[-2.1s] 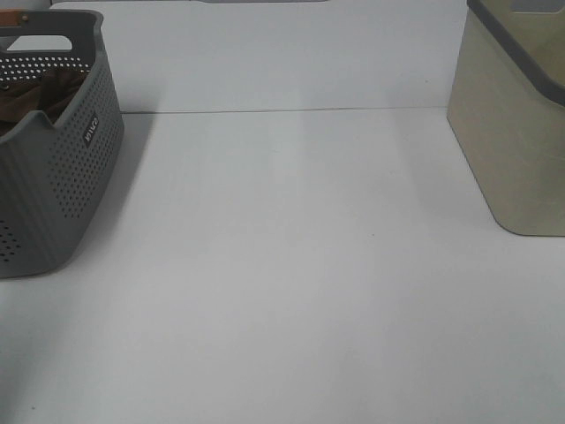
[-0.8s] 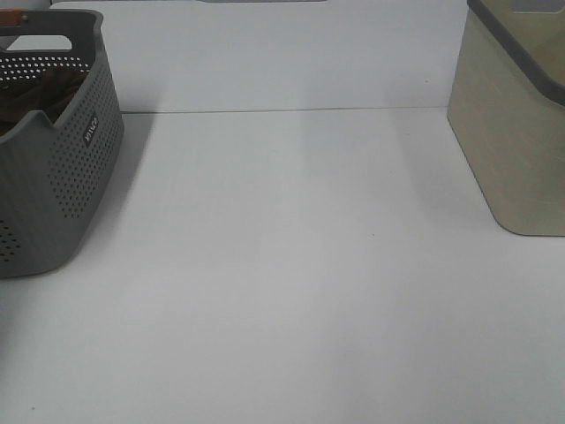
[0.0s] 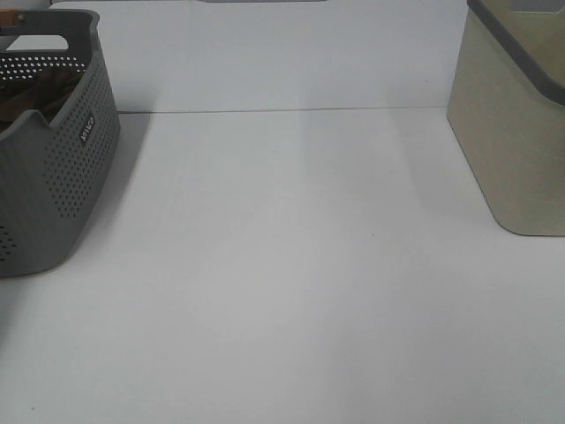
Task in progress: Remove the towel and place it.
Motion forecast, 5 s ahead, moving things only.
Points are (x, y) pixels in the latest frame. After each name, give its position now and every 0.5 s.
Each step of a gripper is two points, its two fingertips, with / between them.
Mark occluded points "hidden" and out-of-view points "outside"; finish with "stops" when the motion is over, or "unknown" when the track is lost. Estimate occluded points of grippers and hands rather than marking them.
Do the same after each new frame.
brown towel: (33, 101) (31, 100) (31, 98) (34, 71) (42, 53) (117, 60) (191, 66) (261, 72) (262, 72) (264, 71) (290, 80)
right gripper: outside outside outside outside outside outside outside (480, 119)/(441, 151) (457, 109)/(432, 133) (434, 100)/(424, 115) (418, 93)/(418, 102)

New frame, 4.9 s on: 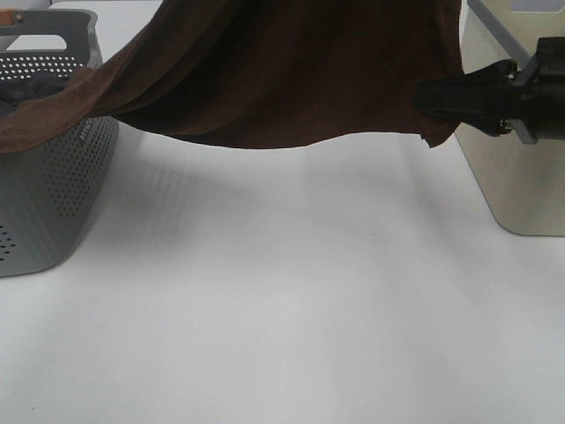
brown towel: (265, 71) (361, 107) (393, 109) (377, 103) (339, 76) (344, 71) (339, 86) (344, 91) (347, 133) (326, 229) (311, 300)

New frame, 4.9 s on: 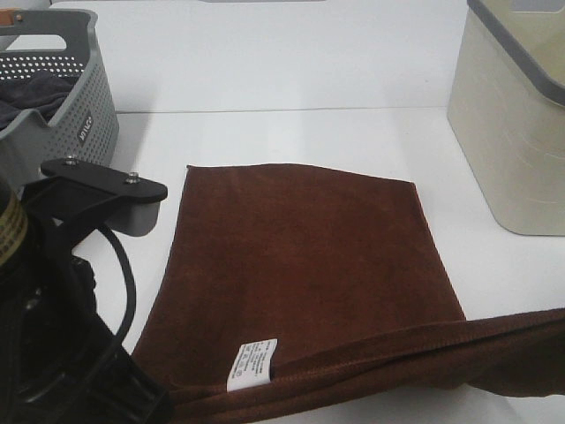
brown towel: (311, 299) (313, 304) (312, 306) (311, 306) (311, 307) (311, 307) (311, 307) (311, 307) (311, 307) (311, 310) (311, 314)
left gripper: outside outside outside (97, 102)/(177, 115) (134, 124)/(199, 135) (160, 146)/(215, 155) (168, 162)/(219, 170) (177, 174)/(221, 179) (194, 182)/(212, 183) (193, 186)/(202, 186) (189, 189)/(196, 189)
right gripper: outside outside outside (510, 162)/(551, 174) (444, 140)/(477, 145) (403, 134)/(434, 137) (400, 164)/(429, 168) (403, 189)/(424, 192) (404, 198)/(411, 198) (413, 210)/(419, 210) (423, 222)/(429, 222)

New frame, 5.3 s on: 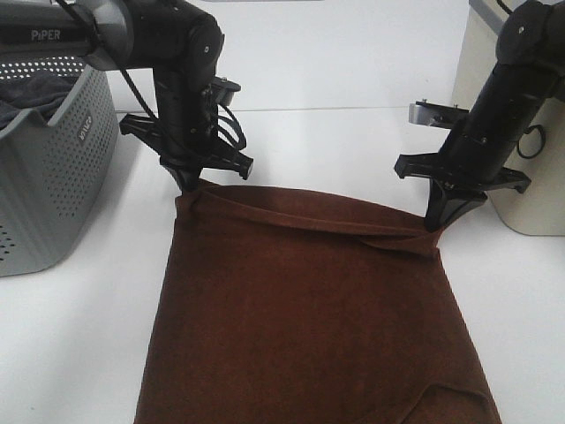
brown towel: (311, 316) (312, 334) (313, 353) (311, 360) (309, 367) (314, 334) (319, 302) (315, 263) (305, 256) stops
left gripper: (186, 191)/(192, 191) (169, 244)/(176, 244) (152, 302)/(160, 302) (151, 330)/(159, 330) (148, 341)/(157, 341) (161, 261)/(169, 261) (173, 180)/(181, 180) (165, 96)/(173, 96) (173, 72)/(180, 72) (187, 69)/(194, 69) (201, 69)/(207, 70)
right gripper: (429, 230)/(435, 230) (451, 290)/(459, 290) (473, 355)/(482, 356) (454, 393)/(463, 393) (461, 422)/(472, 422) (444, 303)/(453, 303) (427, 184)/(434, 184) (421, 99)/(427, 99) (391, 71)/(397, 71) (372, 71)/(378, 71) (371, 75)/(377, 76)

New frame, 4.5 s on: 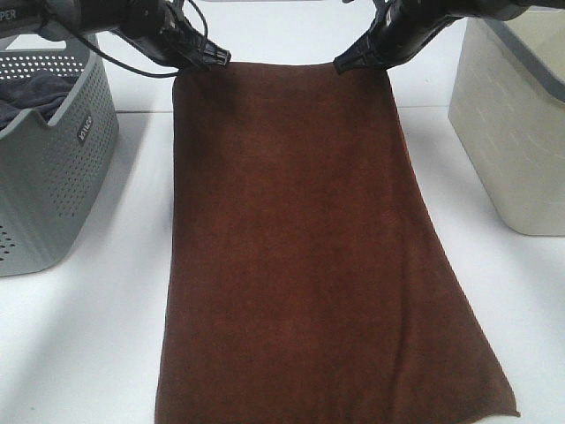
left gripper: (188, 69)/(195, 69) (202, 69)/(208, 70) (208, 79)/(221, 74) (204, 63)/(228, 61) outside outside outside outside outside outside outside
right gripper: (371, 71)/(377, 71) (371, 75)/(377, 76) (367, 82)/(379, 88) (361, 66)/(382, 76) (390, 30)/(431, 28) (444, 20)/(501, 10) (488, 26)/(552, 13) outside outside outside outside

